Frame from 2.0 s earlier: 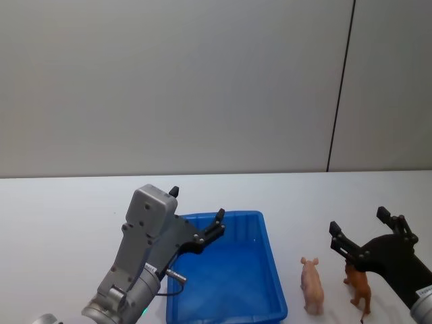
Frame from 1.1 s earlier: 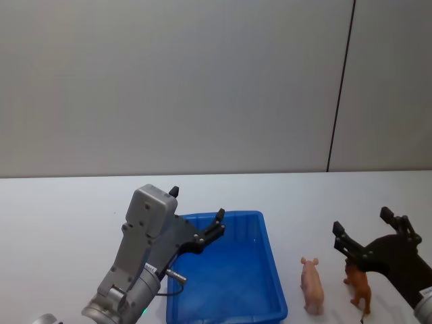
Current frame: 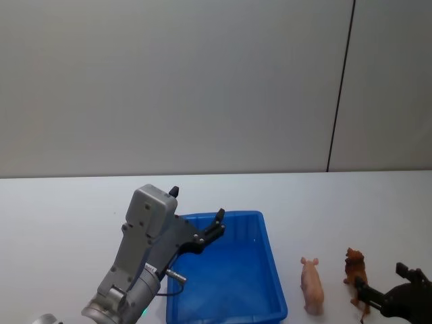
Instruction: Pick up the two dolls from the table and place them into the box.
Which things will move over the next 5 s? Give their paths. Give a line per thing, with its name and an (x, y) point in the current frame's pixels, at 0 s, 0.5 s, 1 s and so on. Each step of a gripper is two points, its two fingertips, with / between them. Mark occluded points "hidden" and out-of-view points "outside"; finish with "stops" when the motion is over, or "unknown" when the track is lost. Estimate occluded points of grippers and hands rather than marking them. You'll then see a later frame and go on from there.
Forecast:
brown toy lion: (357, 280) (357, 280) (357, 280) (354, 259) (334, 222) (292, 224) (246, 278) (227, 299) stops
robot's right gripper: (357, 282)/(396, 269) (350, 291)/(383, 282) (353, 296)/(369, 292) (356, 278)/(367, 276) (337, 238)/(348, 234) (290, 225)/(300, 219) (241, 240)/(258, 229) (246, 239)/(277, 219) (288, 240)/(322, 223) (305, 269)/(340, 252) (301, 290)/(335, 274)

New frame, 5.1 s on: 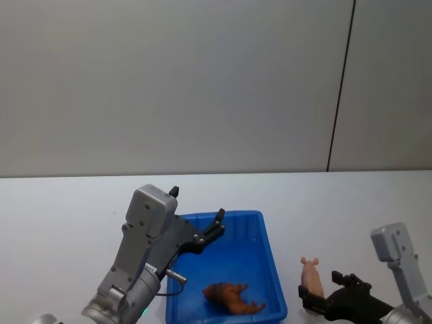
pink toy pig: (312, 286) (310, 270) (308, 253) (291, 248) (252, 260) (234, 273) (232, 276) stops
robot's left gripper: (175, 188)/(219, 209) (175, 188)/(219, 209) (175, 188)/(219, 209) (175, 188)/(219, 209) (175, 188)/(219, 209) (175, 188)/(219, 209) (175, 188)/(219, 209) (175, 188)/(218, 210) (145, 201)/(189, 223) (113, 237)/(157, 256) (100, 273)/(143, 291)
robot's right gripper: (301, 291)/(333, 277) (305, 292)/(322, 285) (309, 278)/(322, 273) (292, 239)/(306, 232) (252, 231)/(266, 224) (228, 242)/(256, 226) (266, 234)/(299, 216) (300, 231)/(334, 213) (310, 230)/(344, 212) (313, 230)/(348, 212) (314, 230)/(348, 212)

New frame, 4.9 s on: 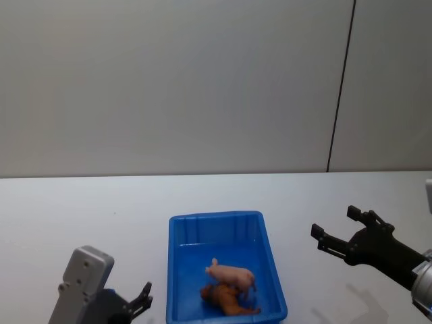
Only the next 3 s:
blue toy duck: (107, 306) (107, 306) (107, 306) (106, 305) (108, 280) (121, 250) (173, 221)
robot's left gripper: (103, 266)/(146, 284) (90, 289)/(133, 305) (85, 291)/(127, 307) (92, 295)/(122, 307) (95, 287)/(115, 295) (113, 236)/(130, 244) (166, 205)/(185, 217)

